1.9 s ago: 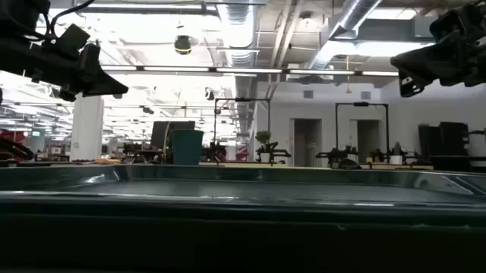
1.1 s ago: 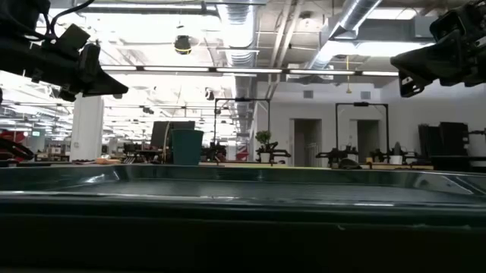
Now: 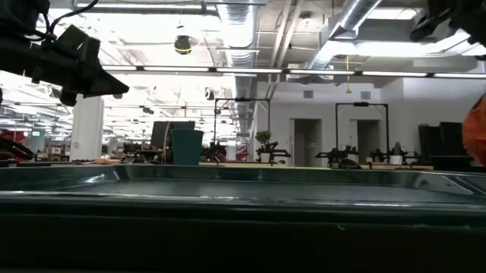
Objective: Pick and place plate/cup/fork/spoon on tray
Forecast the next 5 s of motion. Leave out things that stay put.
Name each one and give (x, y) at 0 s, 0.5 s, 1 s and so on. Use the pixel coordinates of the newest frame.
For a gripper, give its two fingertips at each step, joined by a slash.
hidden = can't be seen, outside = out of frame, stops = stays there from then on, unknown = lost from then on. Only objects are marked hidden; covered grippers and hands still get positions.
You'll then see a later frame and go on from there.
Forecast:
lime green plate: (278, 169) (278, 169) (278, 169) (278, 169) (278, 169) (278, 169) (278, 169) (278, 169) (265, 170) (254, 141) (248, 91)
robot's left gripper: (128, 89)/(128, 89) (127, 86)/(127, 86) (126, 85)/(126, 84) (129, 43)/(130, 18) (124, 22)/outside (134, 31)/(144, 9) (115, 29)/(126, 7) (115, 30)/(125, 8) stops
robot's right gripper: outside outside outside outside (313, 38)/(326, 49) (304, 127)/(320, 131) (330, 158)/(348, 163) (314, 165)/(332, 174) (307, 177)/(312, 180) (294, 149)/(294, 149) (298, 85)/(298, 85)

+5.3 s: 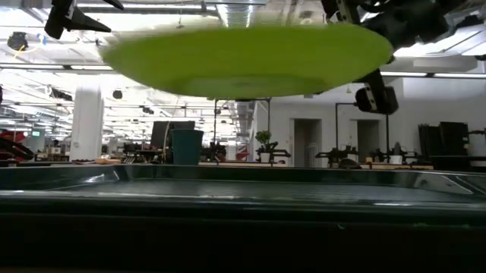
lime green plate: (248, 61) (216, 99) (184, 138) (152, 177) (149, 180) stops
robot's right gripper: (314, 88)/(314, 88) (274, 132)/(274, 133) (257, 150)/(260, 153) (259, 151)/(273, 169) (264, 132)/(283, 161) (241, 74)/(253, 95) (215, 95)/(227, 106) (197, 115)/(210, 124) (192, 126)/(204, 134) (203, 134)/(204, 135) (202, 134)/(202, 134)

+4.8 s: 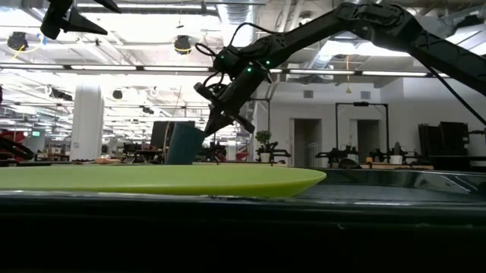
teal cup: (185, 146) (185, 146) (206, 105) (227, 76) (227, 112) (227, 126) (227, 133) (227, 137) stops
robot's left gripper: (109, 34)/(122, 16) (109, 34)/(122, 16) (109, 33)/(122, 16) (109, 33)/(122, 16) (109, 33)/(122, 16) (109, 34)/(122, 15) (109, 34)/(122, 15) (111, 34)/(123, 15) (120, 53)/(137, 41) (120, 109)/(138, 112) (113, 149)/(132, 155)
robot's right gripper: (203, 134)/(204, 135) (202, 131)/(202, 131) (219, 86)/(219, 86) (241, 52)/(241, 52) (243, 89)/(243, 89) (241, 109)/(241, 109) (241, 113)/(243, 116) (235, 107)/(242, 115) (247, 47)/(256, 67) (277, 22)/(284, 38) (278, 30)/(285, 45)

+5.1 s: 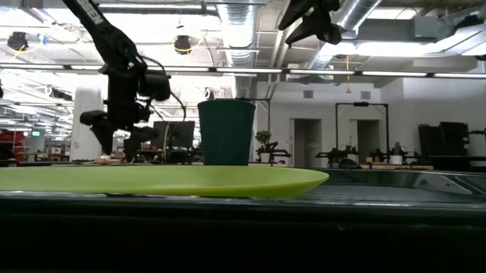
fork with peach handle: (114, 161) (114, 161) (116, 161) (136, 134) (168, 80) (178, 62) (179, 60) (180, 59) (186, 61) (192, 64) (193, 64)
robot's left gripper: (110, 154)/(129, 161) (113, 162)/(125, 165) (119, 167)/(121, 167) (139, 137)/(141, 137) (176, 76)/(178, 75) (184, 61)/(185, 59) (183, 59)/(186, 58) (186, 58)/(188, 56) (190, 57)/(192, 55) (197, 62)/(200, 60) (197, 61)/(200, 60)
robot's right gripper: (278, 29)/(286, 44) (282, 27)/(290, 42) (285, 20)/(292, 36) (279, 30)/(288, 42) (245, 31)/(253, 44) (206, 41)/(214, 53) (201, 22)/(213, 40) (204, 26)/(216, 43) (204, 25)/(216, 42) (209, 37)/(220, 50) (214, 43)/(215, 45)

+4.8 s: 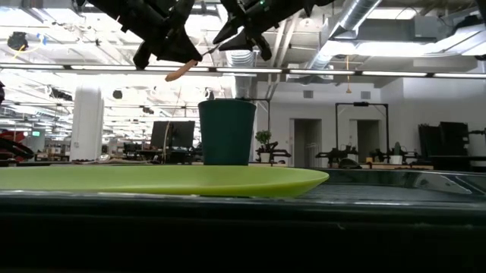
fork with peach handle: (193, 63) (194, 64) (279, 33) (339, 63) (370, 116) (385, 146) (400, 175) (409, 186) (414, 191) stops
robot's left gripper: (198, 61)/(200, 60) (198, 63)/(201, 60) (193, 61)/(202, 51) (182, 46)/(191, 32) (180, 51)/(189, 38) (179, 52)/(188, 40) (176, 55)/(186, 44) (172, 58)/(183, 48) (171, 59)/(182, 50) (162, 68)/(174, 61) (120, 109)/(136, 111)
robot's right gripper: (213, 42)/(219, 49) (214, 43)/(214, 43) (275, 13)/(275, 13) (313, 53)/(313, 54) (330, 120)/(330, 120) (336, 161)/(337, 162) (337, 170)/(341, 179) (338, 144)/(346, 166) (350, 140)/(358, 162) (360, 150)/(368, 169) (328, 69)/(333, 94)

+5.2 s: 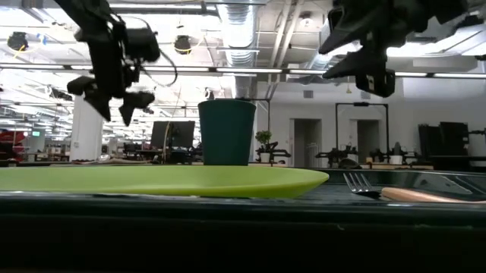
spoon with orange handle: (93, 161) (93, 161) (93, 161) (105, 152) (119, 142) (133, 132) (164, 105) (179, 88) (180, 84) (181, 95) (180, 96)
robot's left gripper: (110, 121)/(127, 125) (81, 155)/(101, 160) (86, 165)/(94, 167) (92, 167)/(92, 168) (108, 154)/(109, 154) (134, 134)/(134, 134) (172, 105)/(172, 105) (185, 86)/(185, 86) (186, 83)/(186, 83) (186, 95)/(186, 95) (186, 95)/(186, 95)
robot's right gripper: (322, 53)/(326, 78) (325, 42)/(328, 70) (328, 40)/(331, 68) (327, 40)/(330, 68) (319, 45)/(323, 70) (296, 42)/(301, 65) (270, 53)/(277, 70) (244, 57)/(250, 75) (212, 63)/(222, 83) (197, 79)/(210, 96) (200, 89)/(207, 98)

